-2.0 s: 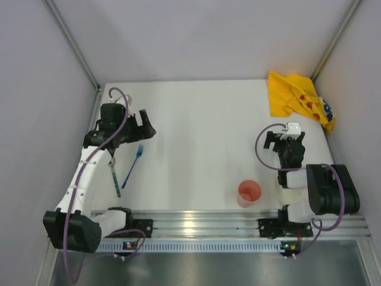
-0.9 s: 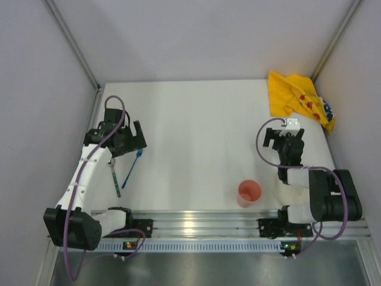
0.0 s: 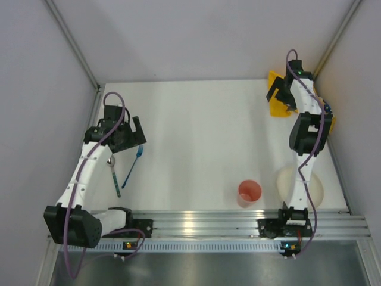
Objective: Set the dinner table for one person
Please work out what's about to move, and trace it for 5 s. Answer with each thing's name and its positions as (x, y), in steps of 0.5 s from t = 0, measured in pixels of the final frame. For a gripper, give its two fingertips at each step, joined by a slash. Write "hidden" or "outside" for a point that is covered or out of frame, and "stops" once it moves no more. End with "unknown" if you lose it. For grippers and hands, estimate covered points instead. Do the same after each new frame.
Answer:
yellow Pikachu placemat: (298, 99) (298, 99) (298, 99) (296, 99) (263, 125) (260, 135) (257, 136) (223, 133) (215, 133) (215, 134) (214, 137)
robot's left gripper: (123, 149)/(143, 141) (120, 150)/(141, 143) (120, 152)/(142, 145) (122, 154)/(143, 147) (125, 155)/(145, 148) (132, 155)/(151, 147) (129, 159)/(148, 150) (119, 168)/(140, 159) (140, 158)/(160, 152) (144, 137)/(165, 134) (124, 147)/(145, 141)
robot's right gripper: (269, 102)/(287, 110) (268, 112)/(285, 120) (270, 111)/(280, 115) (267, 113)/(267, 113) (189, 116)/(209, 119) (229, 132)/(249, 135) (227, 153)/(235, 153) (188, 135)/(189, 135) (196, 109)/(207, 116) (248, 147)/(248, 147) (246, 157)/(247, 157)

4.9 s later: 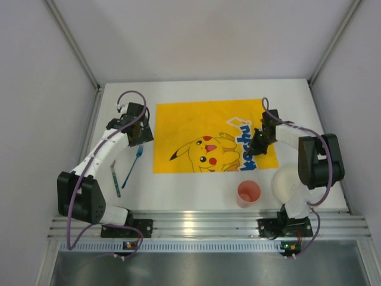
blue fork: (133, 166) (133, 166) (133, 166) (133, 164) (176, 132) (230, 122) (253, 131) (189, 133) (169, 143) stops
robot's left gripper: (125, 146)/(145, 140) (119, 155)/(137, 150) (131, 161)/(142, 159) (133, 157)/(133, 157) (151, 119)/(151, 119) (236, 116)/(236, 116) (255, 121)/(255, 121) (193, 126)/(193, 126) (170, 138)/(170, 138) (157, 135)/(171, 134) (106, 170)/(118, 163)
robot's right gripper: (246, 154)/(246, 155) (244, 137)/(253, 141) (247, 131)/(257, 135) (253, 135)/(263, 138) (252, 135)/(270, 143) (266, 142)/(286, 153) (271, 150)/(291, 162) (271, 151)/(290, 162) (268, 150)/(287, 161) (266, 150)/(285, 160) (260, 152)/(279, 161)

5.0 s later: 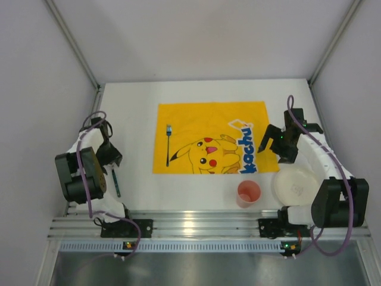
metal spoon with green handle: (113, 174) (113, 174) (126, 150) (175, 124) (241, 124) (249, 135) stops
cream round plate: (299, 188) (299, 188) (299, 188) (299, 188) (299, 188) (299, 188) (299, 188) (299, 187) (299, 185) (298, 164) (252, 133)
robot's left gripper: (107, 173)/(118, 166) (112, 178)/(117, 174) (117, 169)/(118, 169) (172, 115)/(173, 114) (245, 126)/(246, 126) (244, 137)/(251, 134) (234, 137)/(249, 130) (198, 117)/(211, 108) (187, 131)/(200, 123) (187, 130)/(200, 122) (176, 127)/(192, 119)
robot's right gripper: (259, 152)/(279, 161) (259, 150)/(278, 159) (260, 149)/(280, 158) (261, 152)/(280, 162) (267, 152)/(287, 164) (276, 147)/(297, 159) (274, 152)/(293, 163) (273, 168)/(282, 173) (279, 171)/(280, 171) (285, 165)/(285, 165) (239, 113)/(239, 113)

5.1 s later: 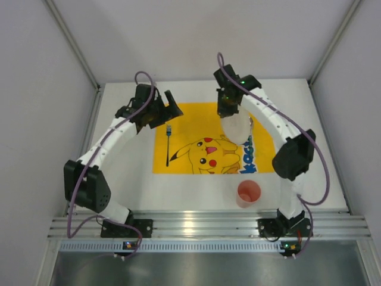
cream round plate: (236, 125) (212, 139) (206, 142) stops
pink plastic cup: (249, 193) (249, 193) (249, 193) (249, 193) (249, 193) (249, 187) (245, 97) (240, 104) stops
robot's left gripper: (164, 122)/(181, 113) (136, 131)/(156, 121) (140, 132)/(159, 124) (155, 137)/(173, 130) (162, 131)/(180, 126) (162, 132)/(180, 126) (163, 130)/(181, 124) (161, 130)/(180, 125) (160, 130)/(179, 125) (141, 128)/(161, 124) (130, 149)/(149, 148)
robot's right gripper: (222, 116)/(222, 116) (189, 141)/(189, 141) (199, 127)/(216, 126) (251, 166)/(269, 171) (254, 185)/(267, 189) (261, 190)/(262, 190) (257, 99)/(257, 99) (248, 106)/(249, 106) (241, 97)/(253, 101) (249, 78)/(267, 81) (257, 143)/(277, 145)

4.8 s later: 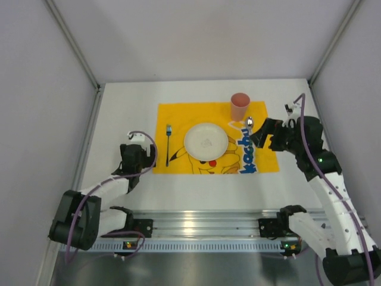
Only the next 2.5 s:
robot's left gripper: (132, 155)/(152, 155) (126, 140)/(145, 139) stops
robot's right gripper: (251, 135)/(271, 137) (261, 140)/(282, 143) (260, 138)/(282, 139) (264, 138)/(284, 137) (266, 134)/(286, 134) (266, 134)/(287, 134)

